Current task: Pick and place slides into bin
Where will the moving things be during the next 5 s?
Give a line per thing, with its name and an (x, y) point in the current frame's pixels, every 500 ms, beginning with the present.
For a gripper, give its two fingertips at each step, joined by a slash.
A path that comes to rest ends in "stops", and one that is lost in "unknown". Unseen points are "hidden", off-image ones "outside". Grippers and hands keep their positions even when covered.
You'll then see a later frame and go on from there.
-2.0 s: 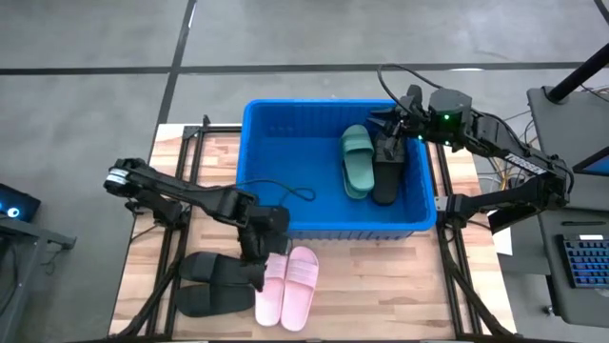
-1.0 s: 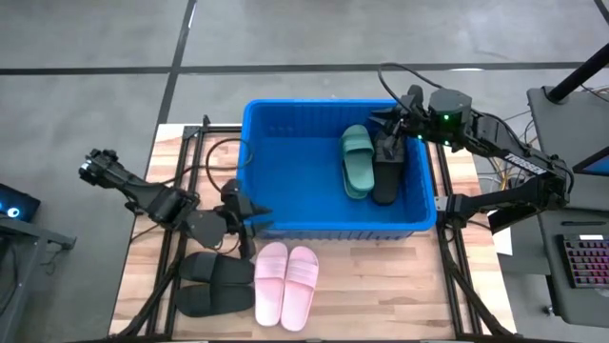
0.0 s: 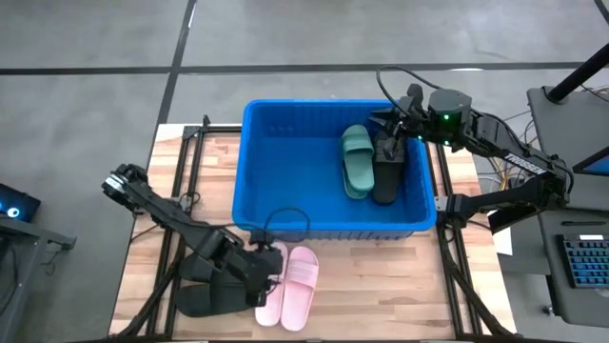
pink slide: (270, 284) (271, 283) (271, 282) (271, 281) (270, 285) (265, 293) (270, 276) (286, 229) (296, 201) (306, 173) (316, 152)
robot's left gripper: (281, 271)/(280, 283) (274, 277)/(274, 288) (266, 266)/(268, 276) (272, 266)/(274, 276) (271, 273)/(271, 273) (265, 275)/(266, 275) (271, 258)/(271, 258) (281, 194)/(281, 194) (280, 143)/(280, 143) (292, 122)/(292, 122) (312, 134)/(312, 134)
robot's right gripper: (368, 117)/(370, 113) (368, 117)/(370, 113) (369, 119)/(371, 116) (369, 119)/(371, 116) (369, 119)/(371, 116) (369, 119)/(371, 116) (369, 118)/(370, 115) (372, 111)/(374, 107) (385, 104)/(387, 100) (385, 102)/(387, 99) (394, 90)/(397, 87)

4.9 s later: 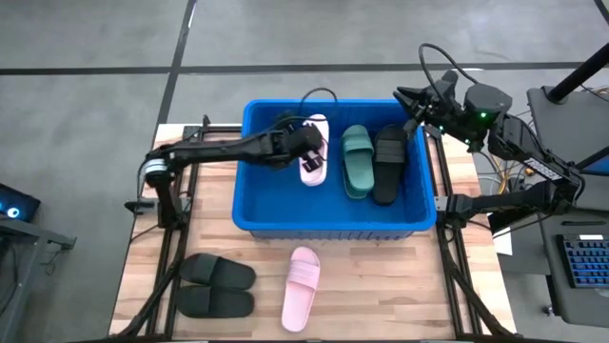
pink slide: (314, 151) (323, 157) (328, 160) (328, 160) stops
robot's left gripper: (309, 132)/(309, 132) (319, 143)/(319, 143) (325, 147)/(325, 147) (325, 150)/(325, 150) (326, 153)/(326, 153) (322, 146)/(322, 146) (327, 148)/(327, 148) (330, 149)/(332, 155) (327, 143)/(331, 157) (322, 134)/(326, 150) (308, 181)/(307, 198)

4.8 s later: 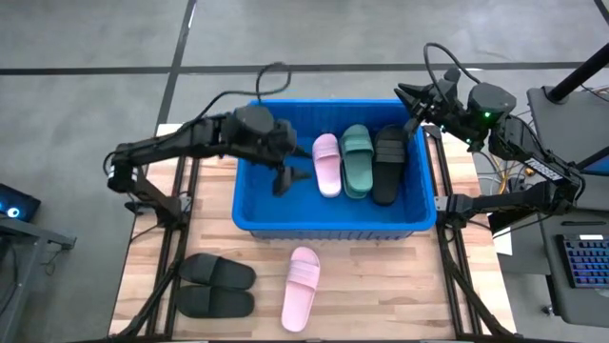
pink slide: (300, 289) (300, 289) (300, 289) (300, 289) (300, 289) (300, 288) (297, 287) (293, 288) (299, 256) (310, 188) (316, 163)
robot's left gripper: (312, 156)/(313, 173) (300, 226)/(299, 244) (291, 261)/(290, 279) (301, 270)/(300, 288) (300, 272)/(299, 288) (302, 268)/(301, 281) (302, 273)/(302, 273) (294, 265)/(294, 265) (296, 221)/(296, 221) (298, 152)/(298, 152) (304, 112)/(304, 112)
robot's right gripper: (395, 88)/(397, 85) (394, 90)/(396, 88) (393, 95)/(396, 92) stops

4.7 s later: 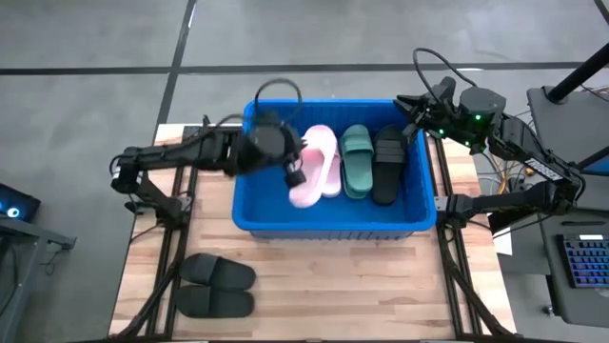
pink slide: (313, 166) (318, 161) (323, 157) (327, 152) stops
robot's left gripper: (305, 140)/(305, 140) (309, 118)/(309, 118) (320, 130)/(320, 130) (324, 135)/(324, 135) (328, 138)/(328, 138) (330, 142)/(330, 142) (332, 140)/(333, 147) (334, 135)/(334, 148) (334, 129)/(337, 142) (314, 143)/(318, 155) (266, 159)/(272, 167)

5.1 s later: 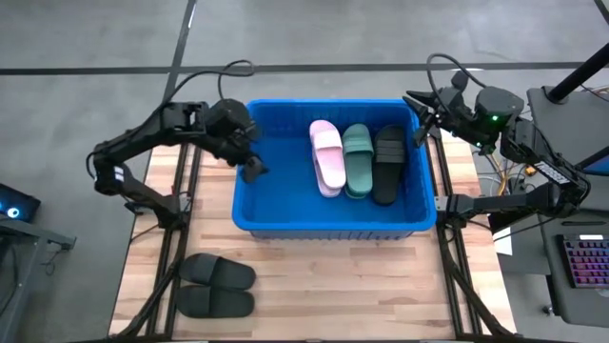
black slide: (217, 272) (217, 272) (217, 272) (217, 272) (217, 272) (217, 272) (218, 273) (223, 276) (231, 276) (234, 277) (236, 278)
robot's left gripper: (261, 162)/(267, 170) (243, 185)/(247, 193) (209, 212)/(218, 217) (188, 240)/(200, 246) (192, 263)/(204, 267) (192, 267)/(204, 268) (191, 271)/(203, 272) (197, 275)/(207, 276) (209, 278)/(217, 278) (214, 280)/(220, 280) (218, 282)/(219, 282)
robot's right gripper: (403, 96)/(405, 93) (394, 108)/(396, 105) (380, 114)/(381, 111) (365, 120)/(367, 118) stops

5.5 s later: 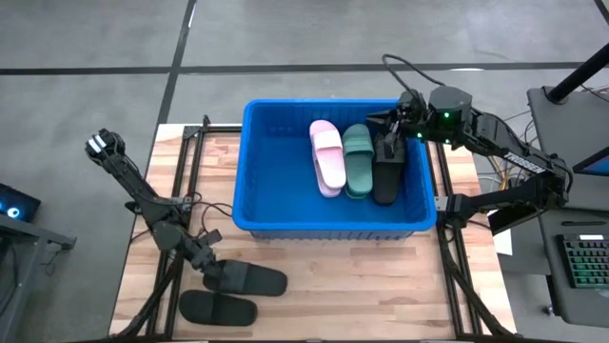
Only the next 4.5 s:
black slide: (245, 278) (247, 282) (249, 285) (252, 288) (253, 283) (252, 270) (254, 264) (257, 262) (261, 258) (266, 253)
robot's left gripper: (225, 280)/(225, 280) (225, 276)/(225, 276) (223, 286)/(223, 286) (222, 287)/(222, 287) (220, 283)/(220, 283) (219, 270)/(219, 270) (221, 264)/(221, 264) (224, 271)/(224, 271) (224, 272)/(224, 272) (231, 253)/(226, 254)
robot's right gripper: (365, 119)/(366, 117) (345, 165)/(343, 156) (300, 223)/(291, 204) (280, 261)/(268, 245) (281, 267)/(267, 251) (314, 263)/(299, 247) (307, 266)/(294, 252) (298, 269)/(285, 258) (292, 263)/(289, 260) (298, 254)/(295, 251)

